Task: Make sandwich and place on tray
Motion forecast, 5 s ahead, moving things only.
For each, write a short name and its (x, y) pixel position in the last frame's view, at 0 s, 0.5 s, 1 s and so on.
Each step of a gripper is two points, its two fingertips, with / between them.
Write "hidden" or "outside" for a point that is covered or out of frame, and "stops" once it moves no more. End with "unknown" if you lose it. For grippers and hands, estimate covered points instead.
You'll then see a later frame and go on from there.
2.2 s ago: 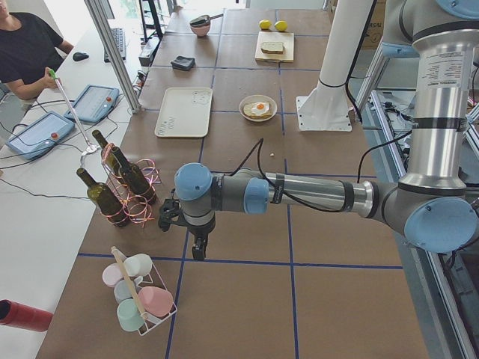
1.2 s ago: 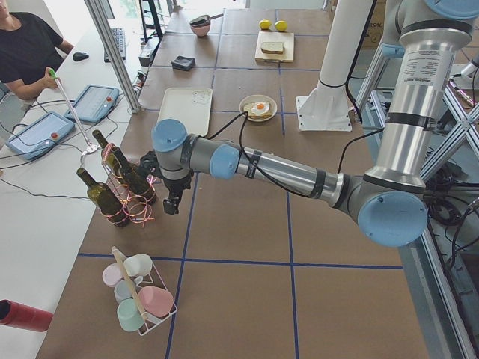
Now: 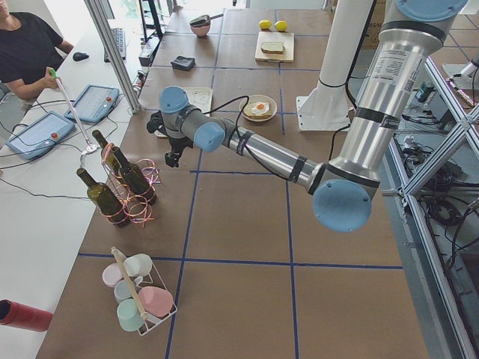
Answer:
left gripper: (171, 167)/(174, 164) (183, 154)/(186, 152) (195, 142)/(198, 139) (199, 138)/(202, 136) stops
right gripper: outside outside (249, 25)/(250, 23) (258, 31)/(259, 28) (269, 38)/(270, 35) (272, 43)/(272, 39) (274, 45)/(274, 42) (274, 46)/(274, 43) (272, 46)/(272, 43) (269, 45)/(269, 42) (265, 46)/(265, 43)

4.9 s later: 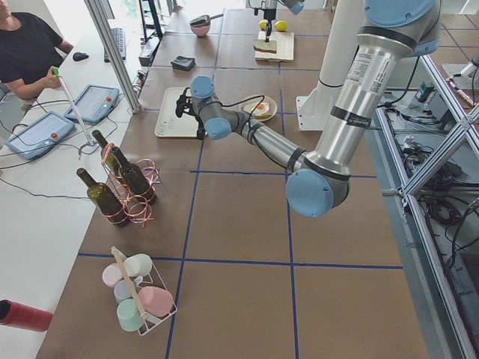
plain bread slice: (266, 46) (257, 52) (254, 66) (254, 85) (255, 102) hidden hidden hidden (255, 105) stops
left gripper: (200, 140)/(203, 138) (200, 140)/(203, 138) (200, 141)/(203, 138) (200, 142)/(203, 140) (202, 142)/(205, 140) (214, 136)/(217, 134) (227, 130)/(230, 128) (241, 126)/(244, 124) (258, 124)/(259, 122) (259, 122)/(260, 122) (261, 120)/(261, 121)
right gripper: (267, 44)/(267, 41) (259, 51)/(259, 48) (256, 64)/(257, 62) (258, 83)/(258, 80) (258, 98)/(258, 95) (250, 88)/(251, 85) (242, 79)/(243, 76) (236, 67)/(236, 64) (230, 55)/(230, 52) (230, 53)/(230, 50) (230, 50)/(230, 48)

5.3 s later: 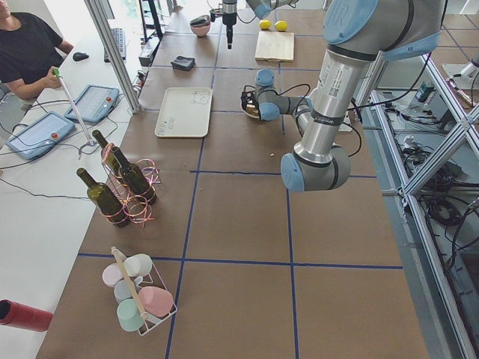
plain bread slice: (256, 103) (249, 96) (225, 97) (199, 99) (177, 101) (178, 103) stops
round white plate: (259, 106) (252, 99) (229, 100) (204, 102) (182, 104) (183, 107) stops
toast with fried egg: (258, 108) (251, 101) (228, 102) (203, 103) (181, 105) (183, 108) stops
left gripper: (261, 119)/(261, 121) (255, 111)/(255, 114) (235, 109)/(235, 112) (212, 108)/(212, 111) (193, 107)/(193, 110) (196, 111)/(196, 115) (192, 123)/(194, 126) (180, 144)/(183, 144) (171, 172)/(176, 173) (164, 202)/(169, 205) (164, 231)/(171, 235)
right gripper: (230, 49)/(230, 46) (230, 43)/(230, 40) (229, 33)/(230, 31) (228, 24)/(229, 22) (227, 16)/(229, 14) (227, 15)/(229, 14) (227, 15)/(228, 13) (227, 14)/(228, 12) (227, 12)/(228, 11) stops

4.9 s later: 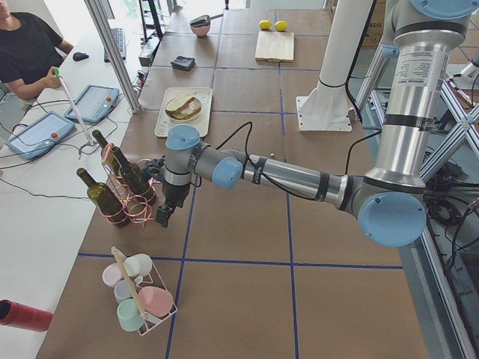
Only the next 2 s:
left gripper: (159, 223)/(165, 227) (178, 251)/(185, 254) (188, 263)/(195, 265) (191, 265)/(199, 267) (195, 267)/(203, 268)

